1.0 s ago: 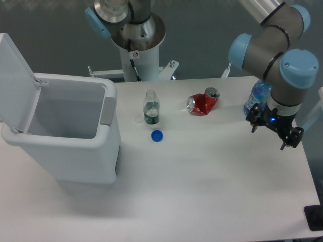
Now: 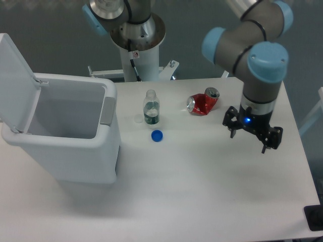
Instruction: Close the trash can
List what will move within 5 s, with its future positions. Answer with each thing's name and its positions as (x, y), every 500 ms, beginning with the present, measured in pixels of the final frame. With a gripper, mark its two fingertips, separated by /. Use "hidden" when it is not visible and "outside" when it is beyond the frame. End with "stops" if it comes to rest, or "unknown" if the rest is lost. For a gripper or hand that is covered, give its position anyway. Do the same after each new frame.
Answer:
white trash can lid: (15, 85) (15, 85) (15, 85) (15, 85) (15, 85) (15, 85) (15, 85) (15, 85) (17, 85) (26, 87) (39, 94)
gripper: (265, 152)/(237, 137) (252, 148)/(219, 139) (201, 123)/(184, 121) (124, 95)/(124, 95) (33, 62)/(33, 62) outside outside outside outside (13, 52)/(13, 52) (53, 68)/(53, 68)

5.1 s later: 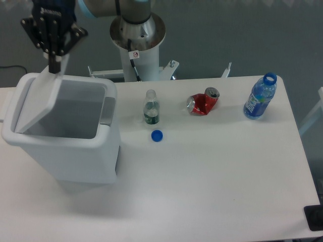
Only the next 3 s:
white trash can lid: (41, 95) (49, 101) (55, 105) (57, 107) stops
gripper: (57, 72)/(57, 72) (70, 87)/(70, 87) (86, 97)/(85, 97) (92, 109)/(92, 109) (100, 111)/(100, 111) (102, 107)/(79, 100) (199, 121)/(164, 112)

